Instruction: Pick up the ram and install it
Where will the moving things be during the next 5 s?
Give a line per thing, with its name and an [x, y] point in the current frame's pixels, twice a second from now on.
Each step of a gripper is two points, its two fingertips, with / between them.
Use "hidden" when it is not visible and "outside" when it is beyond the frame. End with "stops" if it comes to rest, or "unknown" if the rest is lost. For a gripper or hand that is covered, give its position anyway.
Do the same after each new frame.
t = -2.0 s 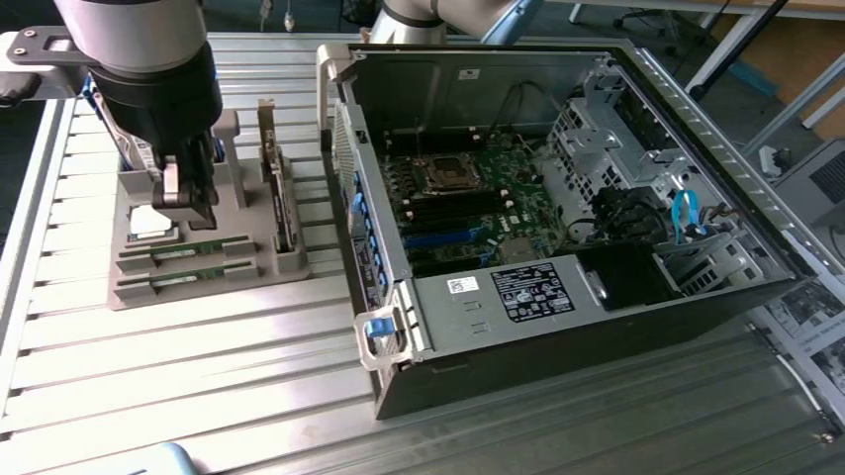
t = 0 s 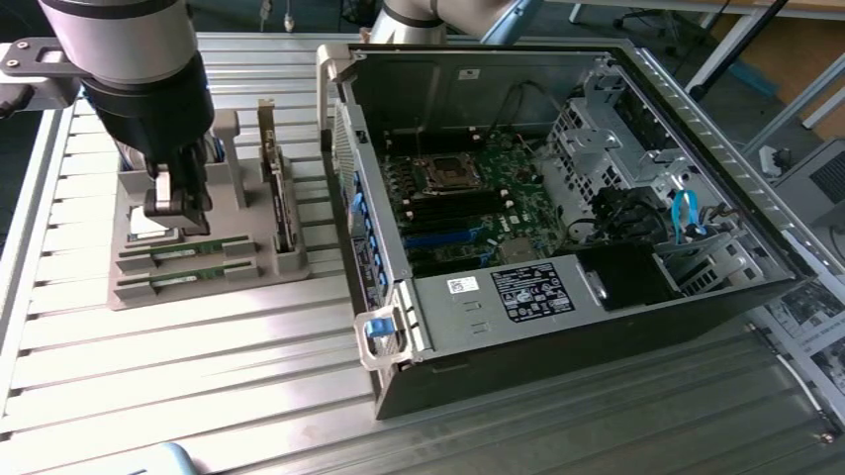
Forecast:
gripper: [199, 210]/[197, 231] [198, 211]/[196, 232] [197, 213]/[195, 234] [196, 215]/[194, 236] [194, 216]/[192, 238] [193, 218]/[191, 240] [193, 221]/[191, 242] [192, 223]/[190, 244] [192, 225]/[190, 247] stops

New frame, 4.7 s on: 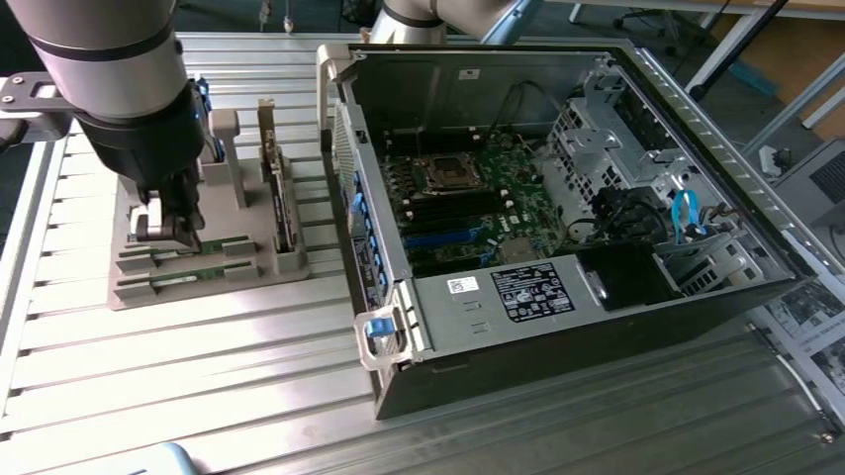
gripper: [191, 229]/[189, 250] [191, 232]/[188, 253] [190, 234]/[188, 255] [189, 236]/[187, 257] [188, 238]/[186, 259] [188, 239]/[186, 261] [187, 241]/[185, 263] [186, 243]/[184, 265] [186, 245]/[184, 267] stops

